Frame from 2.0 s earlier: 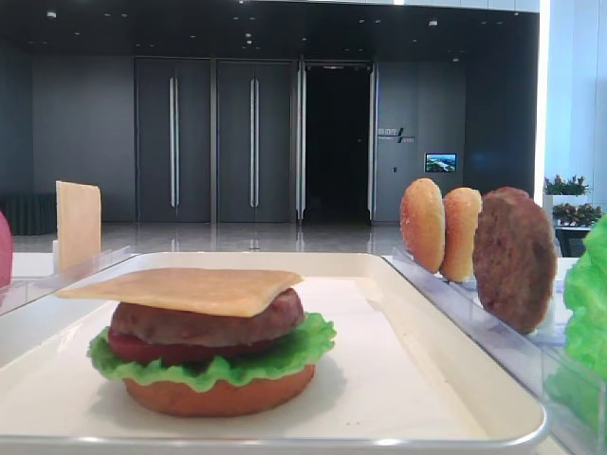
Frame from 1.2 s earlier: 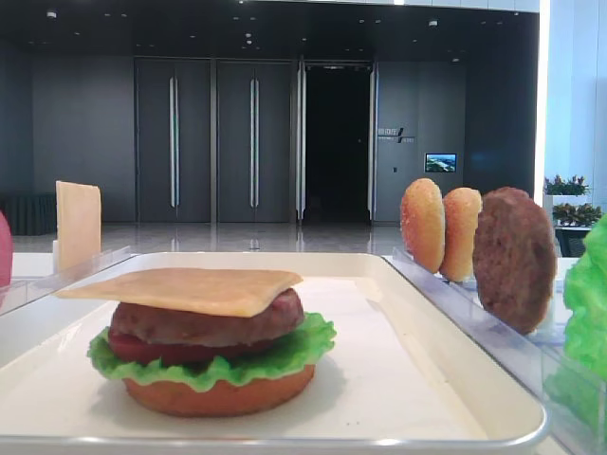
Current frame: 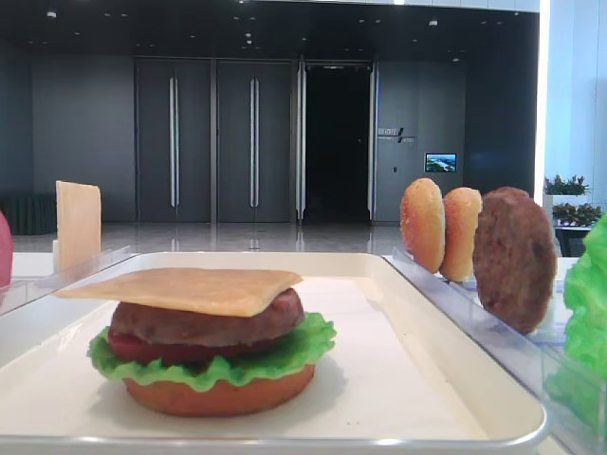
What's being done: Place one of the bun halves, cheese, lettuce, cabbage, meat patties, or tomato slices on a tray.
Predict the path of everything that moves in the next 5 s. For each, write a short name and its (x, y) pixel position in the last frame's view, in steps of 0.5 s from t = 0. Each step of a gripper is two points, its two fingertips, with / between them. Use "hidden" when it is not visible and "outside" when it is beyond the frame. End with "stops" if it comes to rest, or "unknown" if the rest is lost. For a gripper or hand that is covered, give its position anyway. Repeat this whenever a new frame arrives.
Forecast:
robot's right gripper: outside outside outside outside (583, 85)/outside (469, 70)/(535, 85) (373, 60)/(442, 76) (364, 106)/(429, 119) (343, 136)/(402, 151) (358, 166)/(416, 178) (361, 177)/(418, 188)

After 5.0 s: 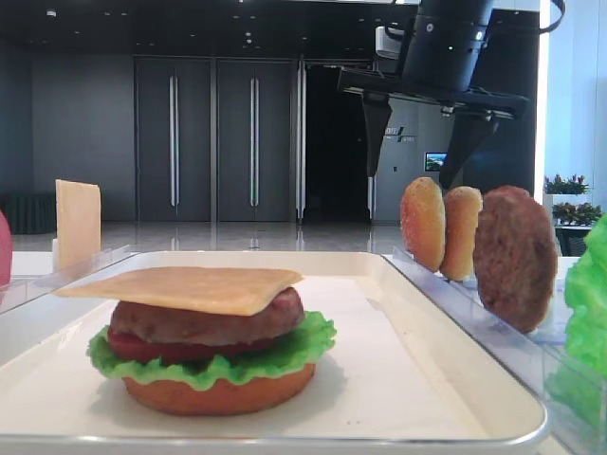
sesame top bun half: (423, 225) (423, 225) (422, 224) (421, 224) (412, 186) (390, 117) (312, 52) (227, 73) (142, 94) (82, 141) (143, 164)
robot's right gripper: (361, 177)/(418, 188) (361, 200)/(417, 211) (380, 211)/(412, 216) (383, 212)/(410, 215) (376, 161)/(403, 167) (346, 74)/(376, 87) outside outside outside/(123, 0) (48, 18)/(77, 83) (117, 55)/(142, 111)

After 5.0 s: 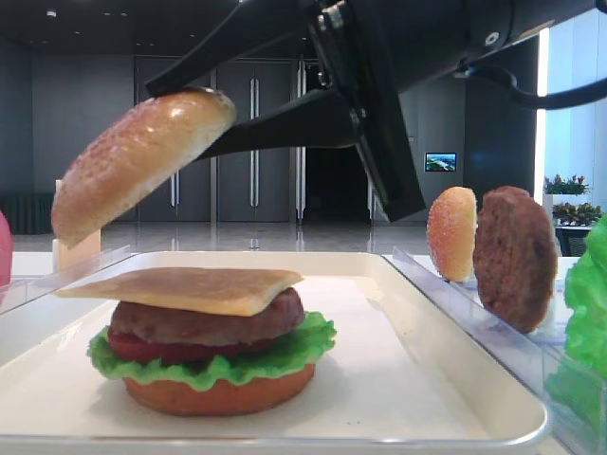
sesame top bun half: (143, 164) (177, 173) (170, 191) (164, 209) (174, 224) (184, 240) (194, 255) stops
robot's right gripper: (117, 55)/(142, 111) (151, 69)/(174, 121) (144, 68)/(167, 123) (138, 106)/(161, 159) (138, 110)/(161, 164) (128, 91)/(181, 201) (175, 127)/(244, 222) (230, 39)/(299, 122) (494, 9)/(560, 60) outside outside

